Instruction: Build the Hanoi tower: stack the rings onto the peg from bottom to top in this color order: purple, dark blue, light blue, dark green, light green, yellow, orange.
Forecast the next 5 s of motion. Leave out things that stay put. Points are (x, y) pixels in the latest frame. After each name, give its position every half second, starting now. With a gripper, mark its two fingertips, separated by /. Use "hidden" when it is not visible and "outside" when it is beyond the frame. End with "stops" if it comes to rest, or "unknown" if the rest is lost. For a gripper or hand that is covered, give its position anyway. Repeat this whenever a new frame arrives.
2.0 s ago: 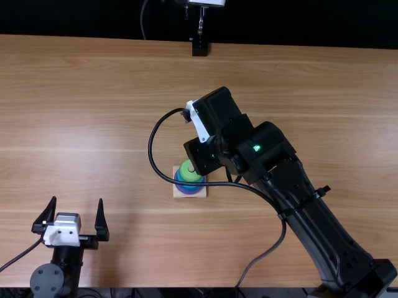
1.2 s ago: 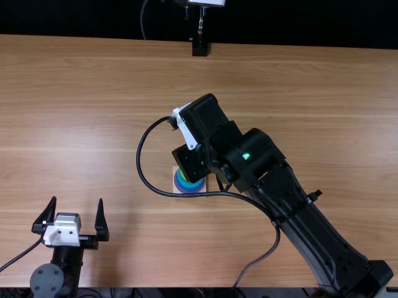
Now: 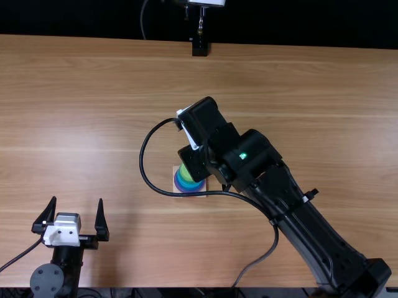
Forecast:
robot's right gripper: (186, 157)/(205, 145) (185, 154)/(204, 143) (184, 155)/(202, 143) (184, 155)/(203, 144) (184, 155)/(203, 144) (177, 161)/(195, 149) (177, 161)/(195, 149) (177, 161)/(195, 148) (179, 159)/(198, 147) (182, 157)/(200, 145) (177, 160)/(205, 143)

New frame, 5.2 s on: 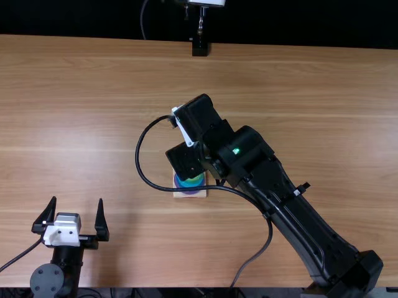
robot's right gripper: (174, 158)/(204, 139) (192, 111)/(228, 98) (198, 127)/(232, 116) (199, 140)/(232, 129) (203, 154)/(235, 143) (201, 149)/(233, 138) (202, 151)/(232, 141) (210, 148)/(225, 143) (213, 155)/(228, 150) (216, 145)/(232, 139) (217, 137)/(235, 131)

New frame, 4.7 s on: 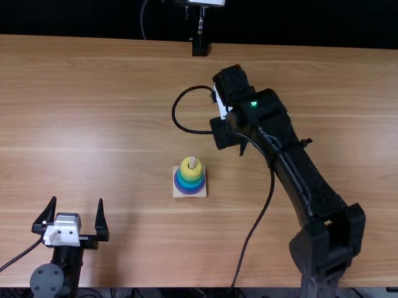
robot's right gripper: (217, 136)/(234, 130) (211, 136)/(229, 129) (192, 144)/(209, 135) (183, 163)/(200, 152) (183, 162)/(200, 151) (183, 162)/(200, 151) (183, 162)/(200, 151) (183, 162)/(200, 151) (187, 158)/(204, 148) (189, 159)/(205, 149) (186, 156)/(203, 146)

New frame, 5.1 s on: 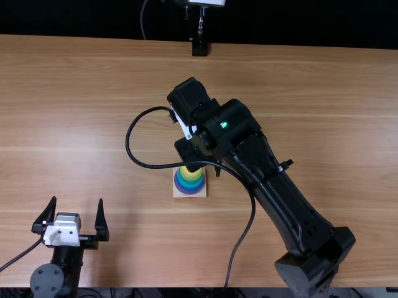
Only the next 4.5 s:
robot's right gripper: (186, 156)/(203, 146) (186, 156)/(203, 146) (183, 159)/(199, 149) (181, 162)/(198, 151) (173, 164)/(201, 146) (150, 135)/(183, 116) (253, 98)/(304, 87) (308, 175)/(355, 177) (292, 199)/(334, 201) (292, 200)/(333, 202)

